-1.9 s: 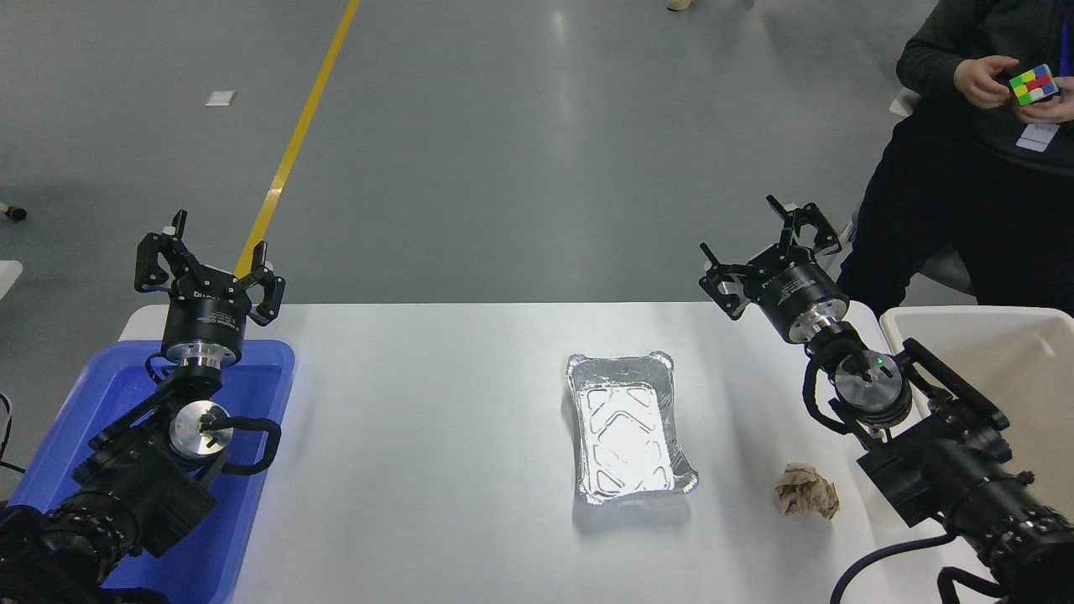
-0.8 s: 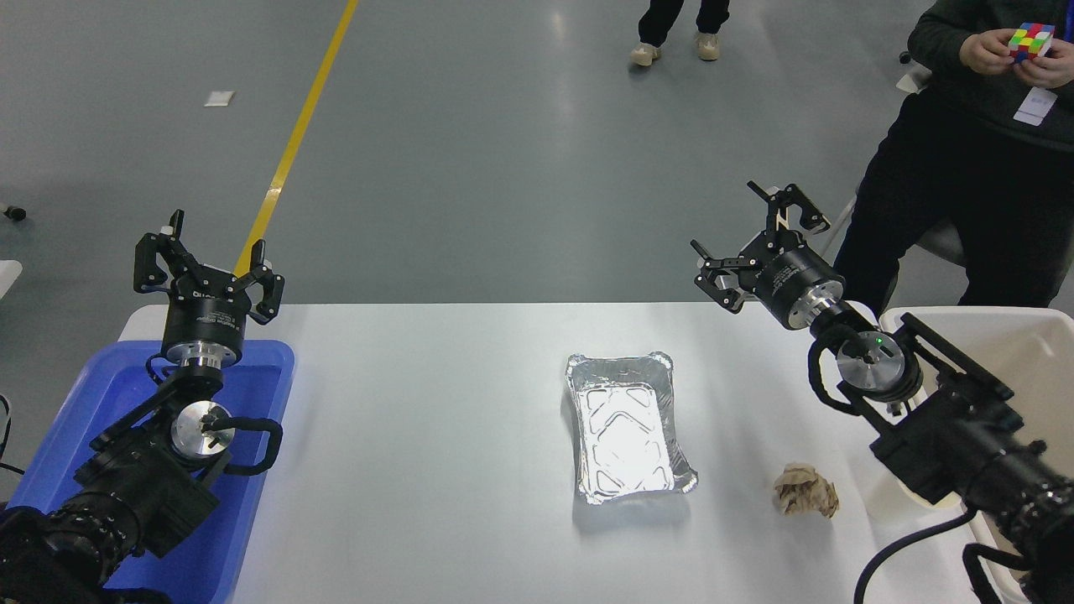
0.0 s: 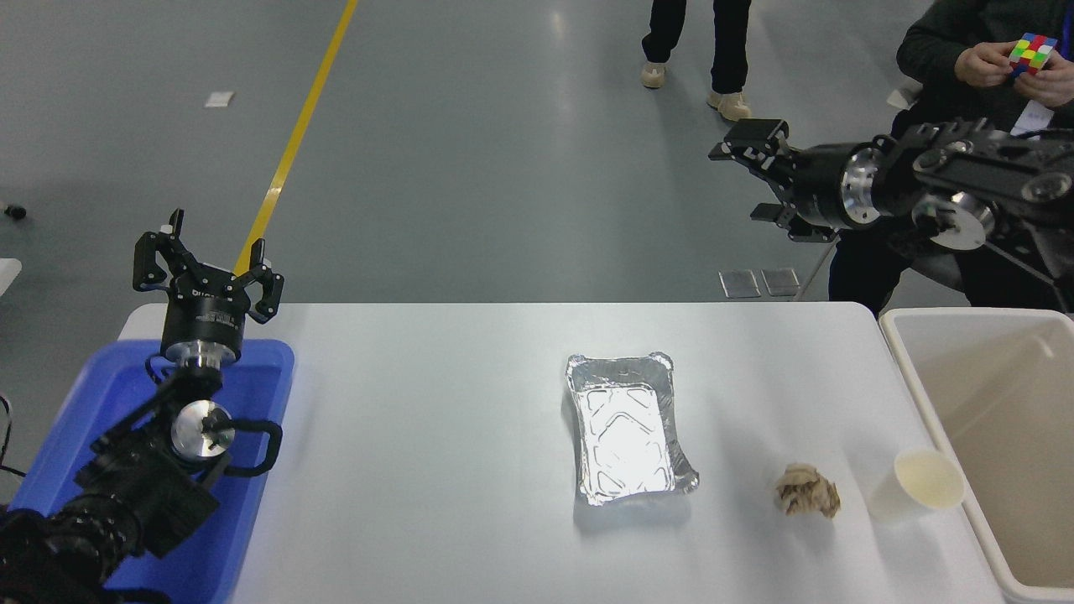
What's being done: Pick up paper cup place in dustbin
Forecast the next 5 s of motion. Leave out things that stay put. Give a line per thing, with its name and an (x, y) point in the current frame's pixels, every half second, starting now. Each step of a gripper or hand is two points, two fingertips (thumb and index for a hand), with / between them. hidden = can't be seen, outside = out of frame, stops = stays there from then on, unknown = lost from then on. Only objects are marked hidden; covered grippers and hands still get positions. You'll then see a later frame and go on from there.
multicolored puzzle cube: (1032, 52) hidden (1017, 67) (1022, 70) (1018, 77) (1025, 75) (1031, 73) (1034, 73) (1035, 73) (1028, 80) (1028, 80)
left hand: (1017, 45)/(1010, 62) (1018, 55)/(1005, 72) (1008, 60)/(1009, 84) (1008, 58)/(1014, 80) (1011, 61)/(1005, 76) (1022, 55)/(1012, 71) (1024, 60)/(1014, 77) (1024, 61)/(1013, 80) stops
right hand: (1052, 57)/(1034, 74) outside (1035, 60)/(1020, 86) (1042, 67)/(1024, 88) (1042, 70)/(1024, 91) stops
robot's right gripper: (722, 151)/(755, 208) (731, 216)/(797, 237) (749, 307)/(823, 312) (781, 359)/(858, 354) (849, 393)/(933, 388) (912, 385)/(1001, 369) (958, 412)/(1043, 396) (951, 446)/(1031, 433) (948, 470)/(1027, 460) (952, 473)/(1009, 464) (963, 470)/(963, 470)

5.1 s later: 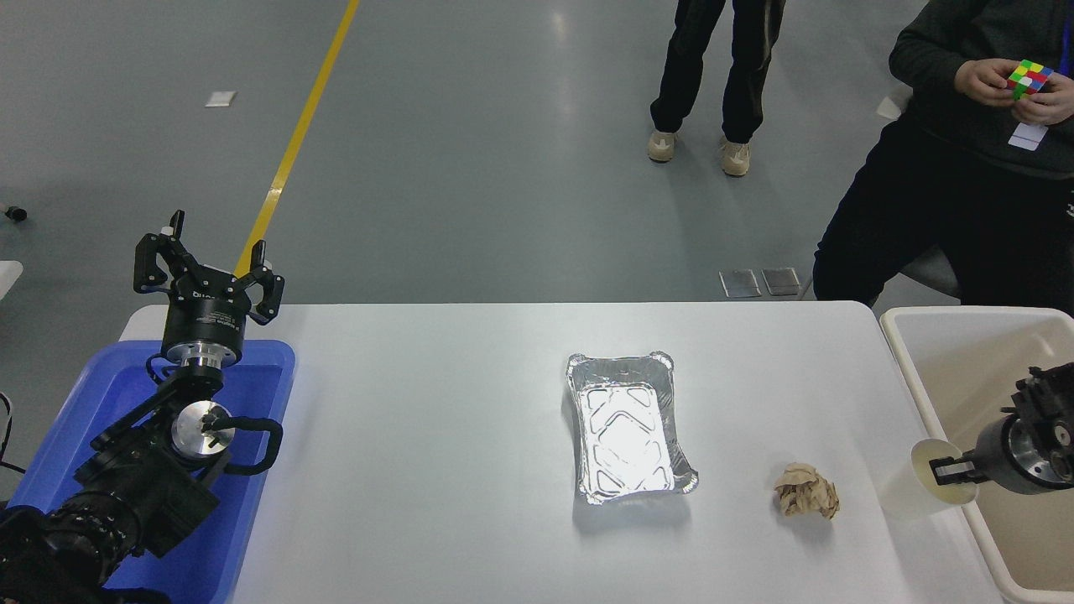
white paper cup: (930, 480) (917, 475) (941, 369) (1006, 294) (1040, 225) hidden hidden (1072, 404) (1066, 413) hidden hidden
robot's right gripper: (961, 472)/(961, 472) (944, 459)/(944, 459) (980, 350)/(980, 350) (1055, 269)/(1055, 269) outside outside outside outside outside outside (1049, 279)/outside

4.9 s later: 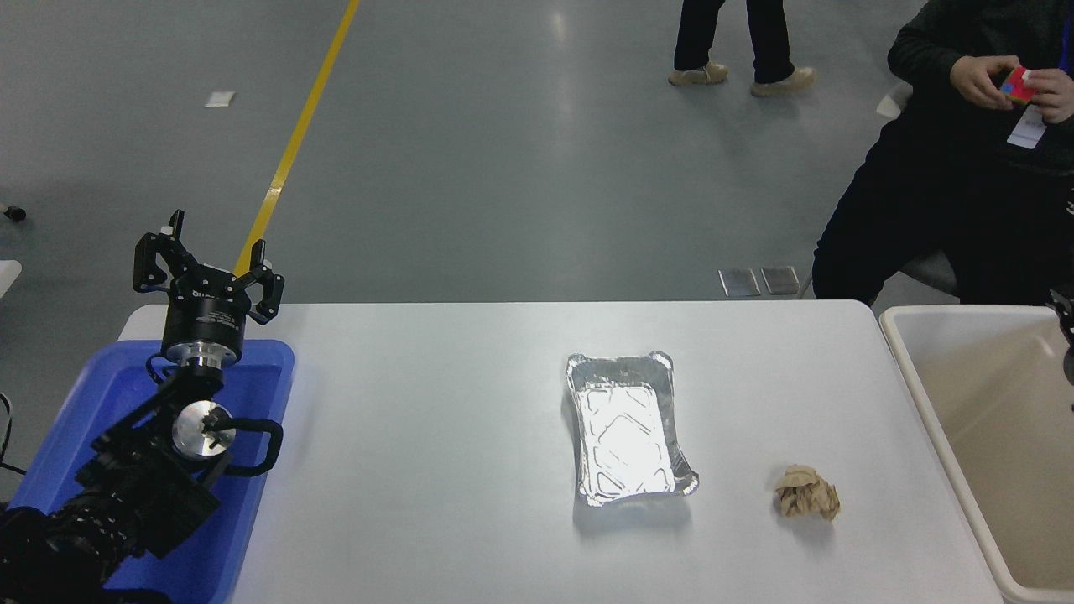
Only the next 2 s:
left hand: (1017, 62)/(1005, 101) (1019, 64)/(1005, 94) (1018, 64)/(1008, 91) (1019, 65)/(1014, 86) (1022, 67)/(1019, 81)
right hand: (1032, 75)/(1025, 87) (1045, 77)/(1010, 104) (1047, 79)/(1019, 97) (1050, 82)/(1025, 95) (1054, 84)/(1027, 99)
robot's right gripper: (1064, 307)/outside (977, 272)/(1045, 310) (907, 306)/(992, 315) (867, 342)/(965, 344) (834, 358)/(938, 354)

